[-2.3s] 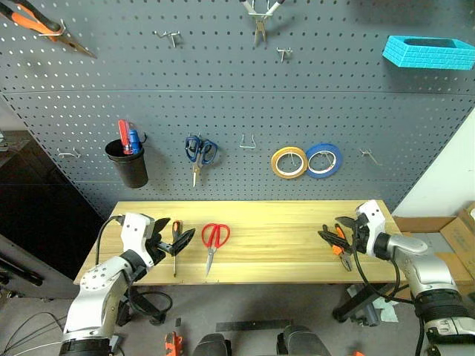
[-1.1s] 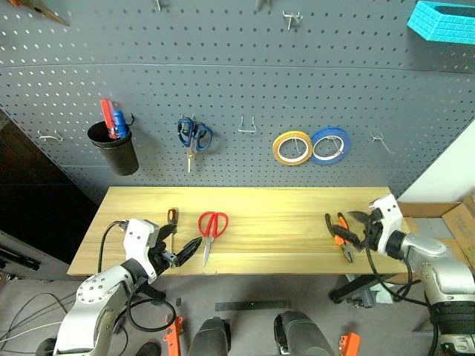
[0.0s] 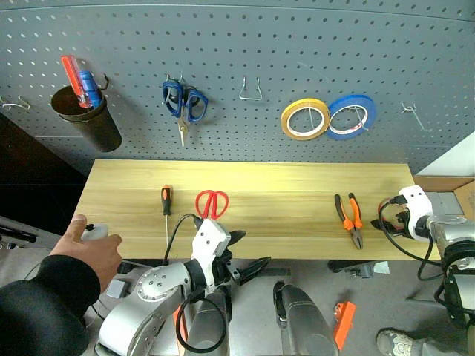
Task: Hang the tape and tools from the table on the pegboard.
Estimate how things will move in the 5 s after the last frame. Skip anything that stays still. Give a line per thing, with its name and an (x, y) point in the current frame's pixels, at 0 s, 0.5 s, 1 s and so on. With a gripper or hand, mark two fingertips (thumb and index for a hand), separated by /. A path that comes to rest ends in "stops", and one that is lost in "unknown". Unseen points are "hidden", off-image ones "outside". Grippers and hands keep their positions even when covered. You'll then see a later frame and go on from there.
red tape roll: (391, 211) (390, 210) (388, 207) (407, 186) (439, 154) (429, 141) (416, 134) (401, 125) (394, 117) (390, 113) (387, 112)
orange and black pliers: (350, 220) (352, 220) (352, 219) (351, 217) (347, 214) (347, 214) (346, 213) (345, 212) (345, 212) stops
left gripper: (246, 233)/(271, 257) (244, 223)/(269, 247) (241, 211)/(266, 236) (240, 201)/(264, 227) (240, 193)/(262, 220) (239, 191)/(262, 219) (238, 193)/(261, 219) (236, 189)/(260, 215) (233, 187)/(257, 212) (231, 189)/(255, 213) (227, 203)/(250, 227)
right gripper: (371, 222)/(389, 208) (372, 218)/(386, 209) (374, 212)/(383, 208) (391, 190)/(396, 187) (417, 158)/(421, 154) (408, 146)/(412, 142) (396, 139)/(401, 136) (380, 134)/(388, 130) (368, 133)/(382, 128) (357, 142)/(379, 137) (341, 185)/(365, 178)
human hand on the left: (119, 237)/(81, 215) (82, 248)/(56, 232) (35, 261)/(21, 253) outside outside outside outside outside outside outside outside

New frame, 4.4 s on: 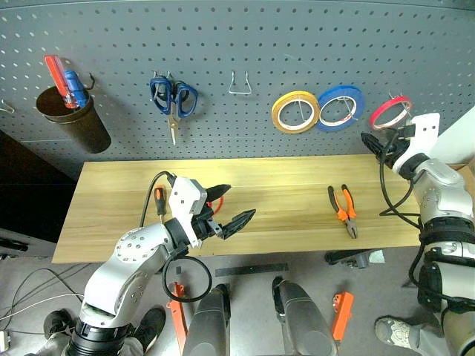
red tape roll: (390, 113) (388, 112) (386, 111) (387, 111) (388, 112) (385, 112) (382, 116) (377, 127) (378, 137) (379, 137) (384, 131)
orange and black pliers: (344, 211) (342, 210) (341, 209) (341, 209) (342, 210) (342, 209) (328, 211) (281, 181) (238, 109) (232, 67) (243, 52)
red-handled scissors: (206, 214) (205, 214) (204, 214) (204, 214) (205, 214) (204, 214) (205, 216) (207, 220) (211, 223) (210, 223) (209, 220)
orange and black screwdriver: (161, 214) (161, 214) (160, 214) (160, 214) (161, 214) (161, 214) (162, 216) (166, 221) (172, 223) hidden hidden
left gripper: (232, 186)/(256, 210) (227, 200)/(251, 224) (226, 208)/(248, 233) (227, 208)/(250, 233) (228, 208)/(251, 233) (226, 207)/(250, 232) (215, 202)/(241, 224) (196, 181)/(226, 199) (192, 159)/(226, 174) (201, 159)/(235, 171) (199, 168)/(233, 178)
right gripper: (361, 133)/(381, 128) (344, 176)/(368, 170) (333, 204)/(358, 198) (332, 211)/(356, 204) (333, 214)/(354, 209) (337, 214)/(350, 211) (322, 216)/(335, 211) (274, 190)/(289, 181) (230, 121)/(249, 111) (220, 79)/(243, 69) (228, 62)/(252, 56)

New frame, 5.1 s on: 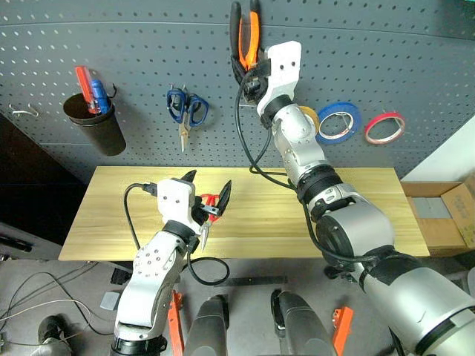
orange and black pliers: (247, 49) (249, 46) (255, 62) (252, 80) (249, 81) (246, 79) stops
left gripper: (196, 170)/(231, 179) (189, 156)/(229, 166) (183, 152)/(223, 165) (180, 153)/(221, 164) (177, 156)/(217, 168) (171, 190)/(206, 199) (177, 210)/(210, 217) (181, 222)/(213, 227) (183, 221)/(214, 224) (190, 225)/(206, 226) (197, 226)/(203, 226)
right gripper: (232, 57)/(257, 52) (233, 52)/(259, 47) (240, 67)/(264, 64) (237, 78)/(266, 72) (236, 77)/(279, 65) (264, 103)/(304, 88) (262, 193)/(285, 166) (260, 245)/(274, 212) (258, 242)/(273, 210) (258, 240)/(273, 208) (257, 238)/(272, 206)

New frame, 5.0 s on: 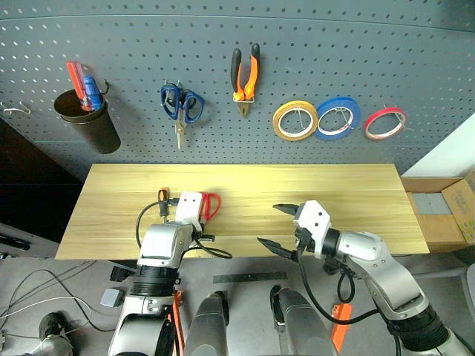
red-handled scissors: (203, 217) (180, 185) (165, 149) (171, 138) (178, 128) (182, 121) stops
left gripper: (197, 226)/(203, 226) (177, 197)/(182, 197) (162, 163)/(168, 163) (169, 153)/(174, 153) (176, 143)/(181, 143) (164, 146)/(184, 146) (130, 172)/(165, 173) (125, 195)/(157, 197) (141, 202)/(168, 203) (149, 204)/(171, 204) (163, 207)/(170, 207)
right gripper: (257, 238)/(272, 206) (249, 199)/(270, 169) (243, 169)/(267, 141) (244, 162)/(269, 135) (245, 156)/(271, 129) (246, 156)/(271, 129) (242, 171)/(266, 143) (237, 191)/(257, 162) (234, 202)/(253, 173) (232, 214)/(251, 184) (239, 214)/(257, 185)

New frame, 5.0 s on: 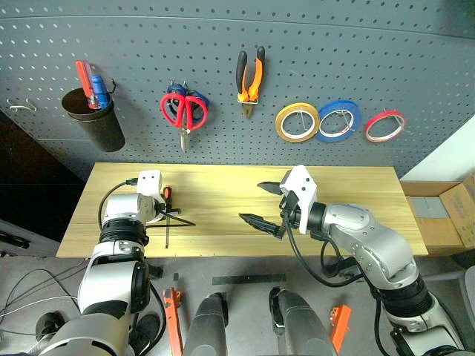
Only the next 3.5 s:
red tape roll: (384, 127) (381, 137) (378, 147) (367, 155) (361, 156) (358, 156) (359, 156) (353, 161)
orange and black pliers: (249, 82) (253, 94) (257, 106) (252, 118) (248, 122) (245, 122) (246, 122) (243, 130)
red-handled scissors: (184, 119) (190, 127) (196, 135) (196, 144) (193, 147) (190, 148) (191, 148) (191, 156)
orange and black screwdriver: (167, 214) (138, 177) (110, 139) (99, 94) (102, 76) (108, 98) (130, 134) (133, 143)
left gripper: (163, 207)/(170, 207) (134, 172)/(142, 172) (105, 137)/(115, 137) (95, 90)/(105, 89) (98, 71)/(107, 70) (104, 92)/(114, 92) (68, 80)/(109, 75) (167, 175)/(203, 180)
right gripper: (239, 214)/(257, 185) (233, 202)/(250, 170) (228, 189)/(243, 155) (220, 171)/(238, 139) (214, 157)/(234, 126) (215, 153)/(235, 122) (217, 157)/(237, 127) (249, 179)/(266, 156)

